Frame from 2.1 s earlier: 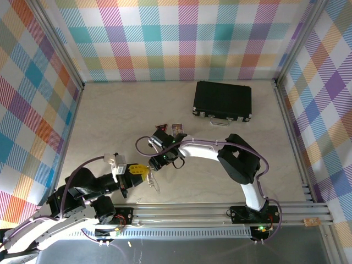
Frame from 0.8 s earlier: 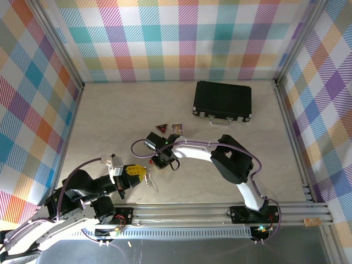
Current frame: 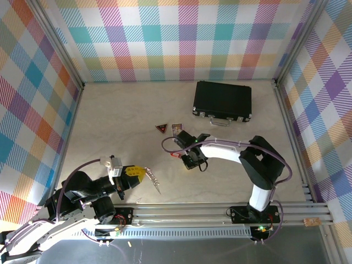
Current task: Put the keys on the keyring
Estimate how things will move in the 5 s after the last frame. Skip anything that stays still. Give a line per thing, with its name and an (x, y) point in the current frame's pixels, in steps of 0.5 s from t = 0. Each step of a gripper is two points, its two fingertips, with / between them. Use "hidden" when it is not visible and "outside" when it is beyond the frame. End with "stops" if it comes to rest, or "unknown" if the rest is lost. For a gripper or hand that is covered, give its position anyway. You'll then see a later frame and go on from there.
robot's right gripper: (189, 164)/(195, 161) (174, 160)/(186, 156) (172, 158)/(181, 156) (172, 157)/(179, 155) (173, 156)/(181, 154) (174, 157)/(181, 154) (177, 156)/(183, 154) (187, 161)/(192, 158) (187, 160)/(194, 157) (182, 156)/(188, 156) (184, 159)/(189, 159)

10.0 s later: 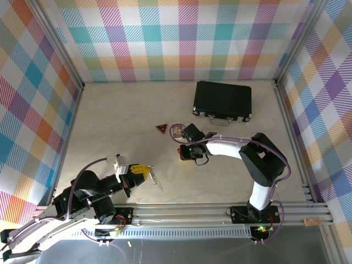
metal keyring holder with rings: (156, 178) (154, 179) (157, 179) (165, 183) (176, 184) (179, 184) (179, 184) (180, 183) stops
key with red tag: (181, 153) (180, 153) (185, 151) (180, 167) (184, 177) (186, 174) (187, 174) (187, 175) (187, 176) stops
robot's left gripper: (150, 169)/(150, 169) (150, 169)/(150, 169) (152, 169)/(152, 170) (161, 173)/(161, 173) (172, 175)/(172, 175) (176, 174)/(176, 174) (179, 172)/(179, 173) (178, 173)/(178, 173) (179, 175)/(179, 176) stops
robot's right gripper: (182, 157)/(184, 157) (183, 156)/(183, 156) (183, 148)/(183, 148) (184, 162)/(184, 162) (187, 172)/(187, 171) (187, 170)/(187, 170) (187, 172)/(187, 171) (188, 172)/(188, 171) (189, 172)/(189, 172) (189, 174)/(189, 174) (187, 175)/(187, 175)

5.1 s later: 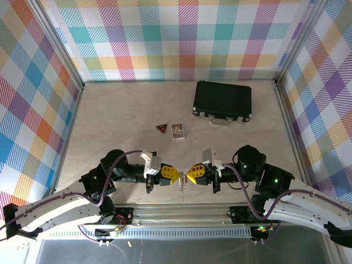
robot's left gripper: (180, 175)/(180, 176) (180, 175)/(180, 176) (180, 175)/(180, 176) (179, 175)/(179, 176) (179, 175)/(179, 176) (179, 176)/(179, 176) (179, 176)/(179, 177) (179, 175)/(179, 176) (178, 173)/(178, 173) (179, 167)/(179, 167) (179, 170)/(179, 171)
robot's right gripper: (188, 175)/(188, 175) (188, 175)/(188, 175) (188, 175)/(188, 175) (187, 176)/(187, 176) (186, 177)/(186, 176) (185, 178)/(185, 178) (185, 179)/(185, 179) (186, 179)/(186, 179) (186, 180)/(186, 176) (192, 175)/(193, 166) (191, 174)/(192, 167)

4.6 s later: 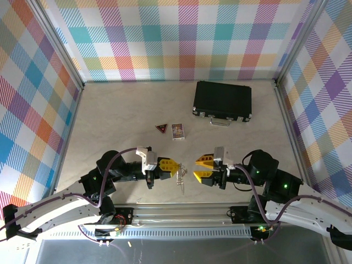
key with red tag: (183, 173) (184, 174) (185, 176) (185, 179) (186, 180) (186, 179) (185, 179) (185, 178) (186, 178) stops
robot's right gripper: (193, 173)/(195, 164) (189, 175)/(190, 168) (186, 175)/(187, 171) (186, 178)/(186, 173) (187, 179)/(187, 173) (188, 177)/(188, 170) (185, 175)/(185, 171) (186, 171)/(186, 170) (188, 168)/(188, 167) (187, 170)/(187, 170) (186, 171)/(186, 171)

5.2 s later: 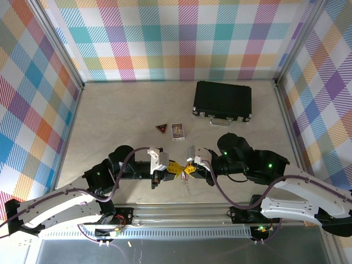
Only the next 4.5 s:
robot's right gripper: (186, 170)/(186, 170) (184, 171)/(185, 162) (186, 175)/(187, 161) (186, 175)/(187, 162) (183, 173)/(183, 167) (184, 170)/(184, 170) (183, 170)/(183, 169) (183, 170)/(183, 169) (182, 173)/(183, 165) (184, 177)/(184, 167)

